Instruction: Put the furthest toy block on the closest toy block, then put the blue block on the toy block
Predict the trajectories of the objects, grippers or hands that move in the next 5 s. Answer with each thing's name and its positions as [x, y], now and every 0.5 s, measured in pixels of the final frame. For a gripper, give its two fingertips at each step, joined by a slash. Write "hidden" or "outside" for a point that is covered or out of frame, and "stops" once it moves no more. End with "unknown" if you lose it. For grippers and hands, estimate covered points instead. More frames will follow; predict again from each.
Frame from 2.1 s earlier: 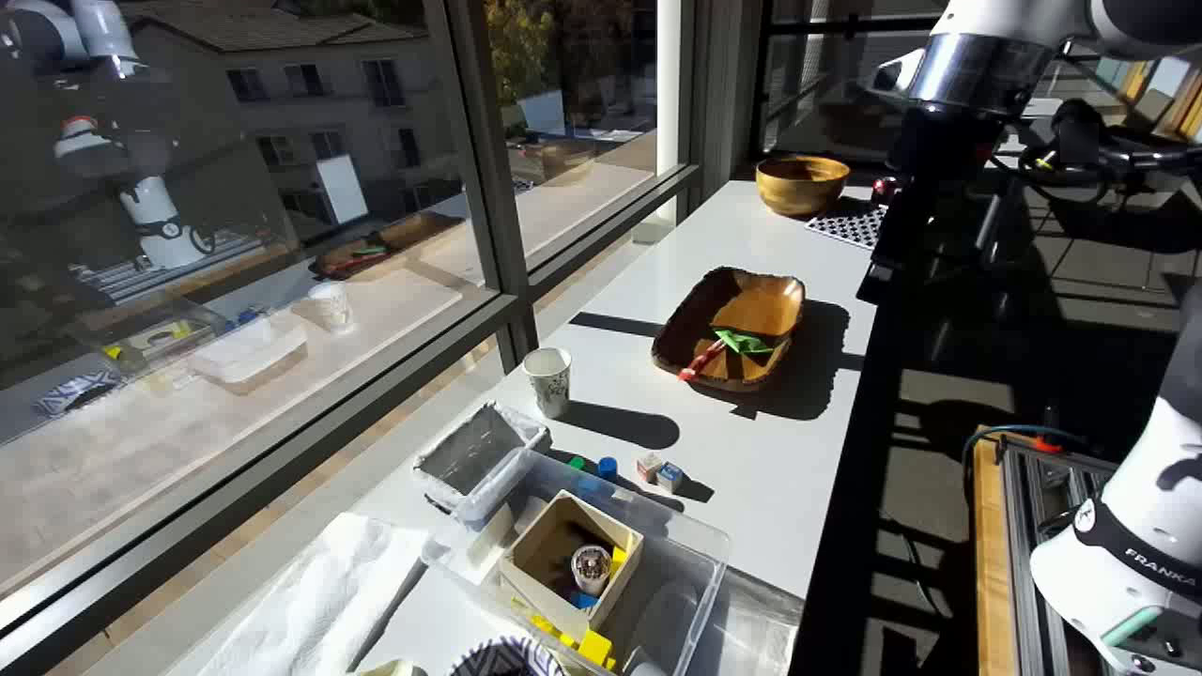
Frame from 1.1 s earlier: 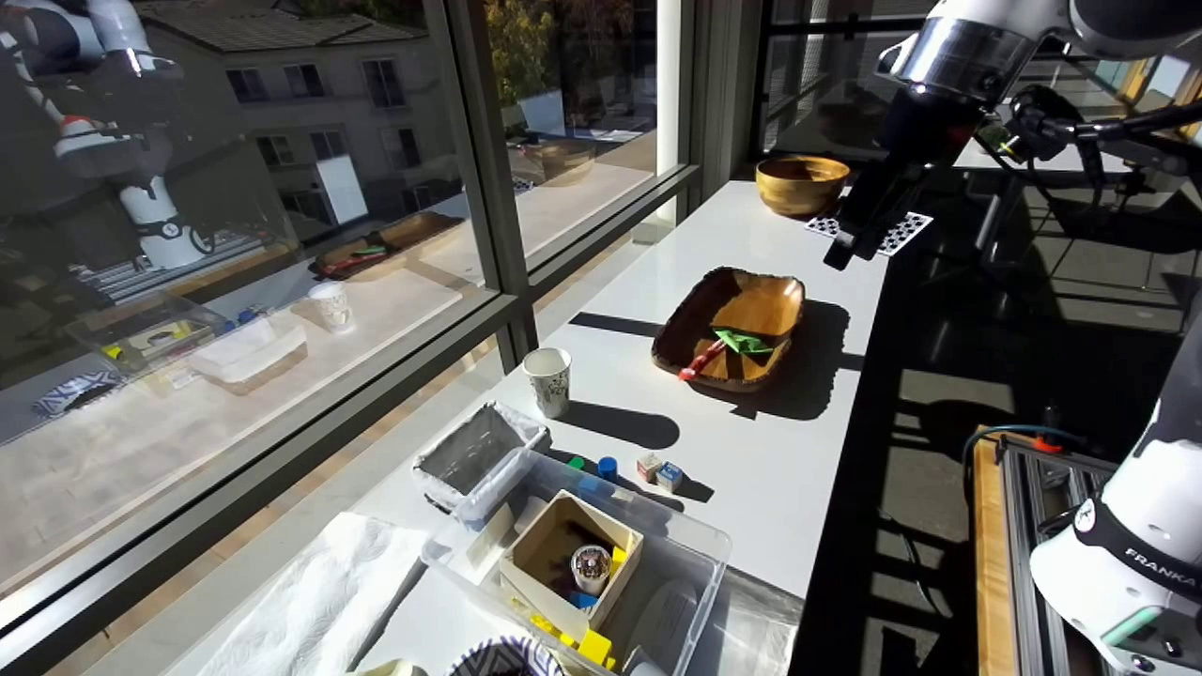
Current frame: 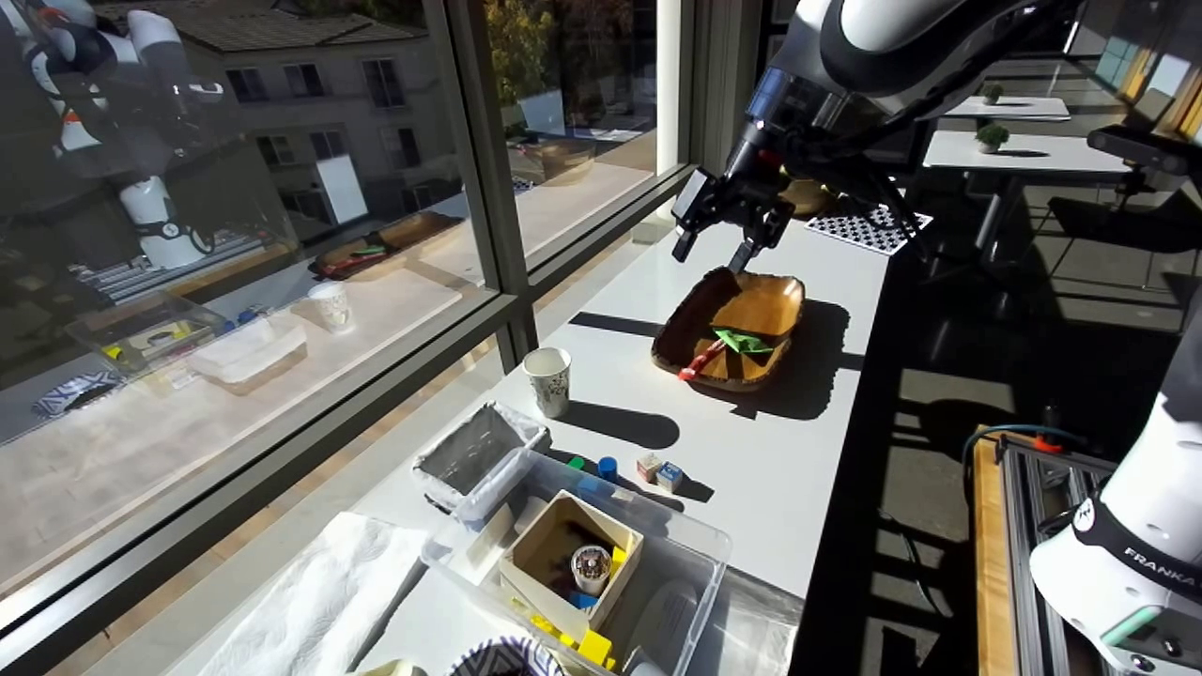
gripper: [734, 271]/[682, 261] [734, 286]/[684, 281] [717, 328]/[677, 348] [647, 322]/[613, 342] [635, 330]/[602, 349] [639, 377]/[610, 398] [645, 397]/[620, 422] [641, 417]/[611, 444] [657, 436]/[624, 464] stops

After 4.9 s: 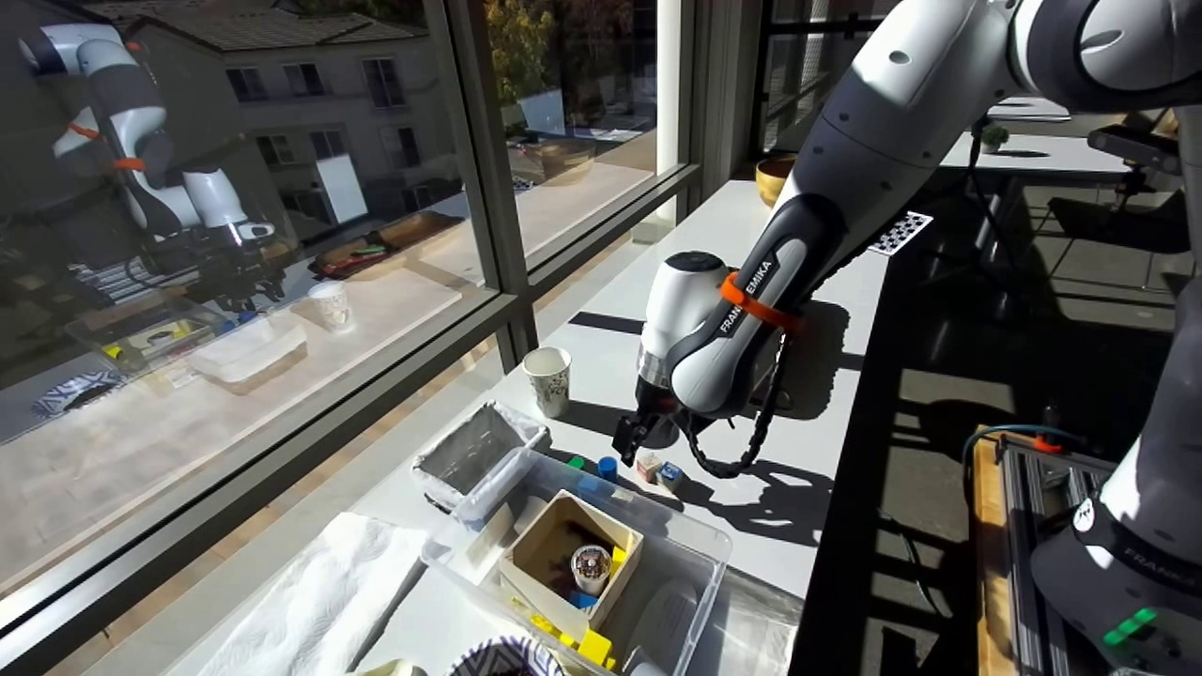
wooden toy block with red markings: [650, 468] [649, 468] [646, 469] [645, 466] [654, 457] [665, 448] [668, 449] [666, 456] stops
gripper: [664, 437]/[630, 462] [653, 454]/[630, 470] [647, 459]/[634, 468] [649, 455]/[636, 463] [656, 443]/[642, 453] [669, 435]/[655, 444] [675, 433]/[662, 443] [666, 438]/[653, 448] [665, 449]/[651, 458] [669, 452]/[656, 462] [675, 446]/[654, 461]

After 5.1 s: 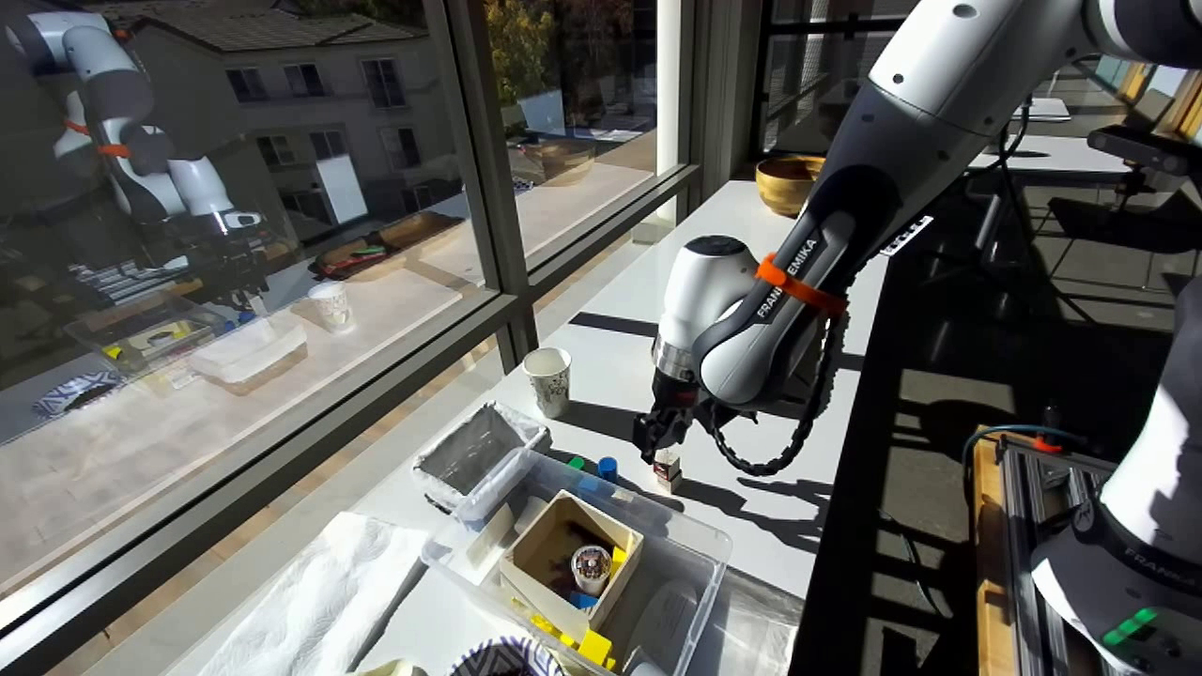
gripper: [676, 440]/[650, 459] [670, 427]/[634, 453] [662, 424]/[625, 451] [659, 425]/[621, 452] [651, 408]/[616, 431] [634, 422]/[600, 443] [632, 436]/[598, 457] [632, 444]/[598, 466] [626, 455]/[603, 470] [626, 454]/[602, 469] [616, 456]/[604, 463]

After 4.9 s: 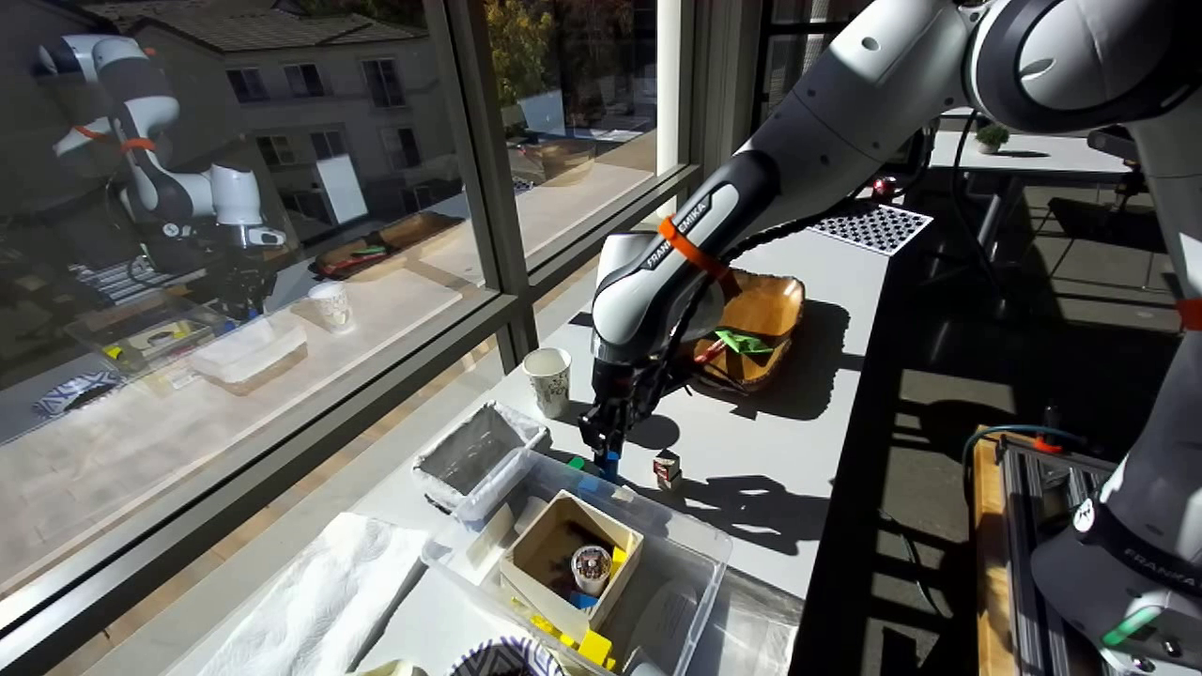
blue cylindrical block: [607, 475] [614, 467] [621, 459] [638, 446] [661, 440] stops
gripper: [616, 456]/[604, 464] [620, 456]/[608, 464] [630, 444]/[617, 452] [644, 429]/[631, 437] [667, 422]/[654, 431] stops

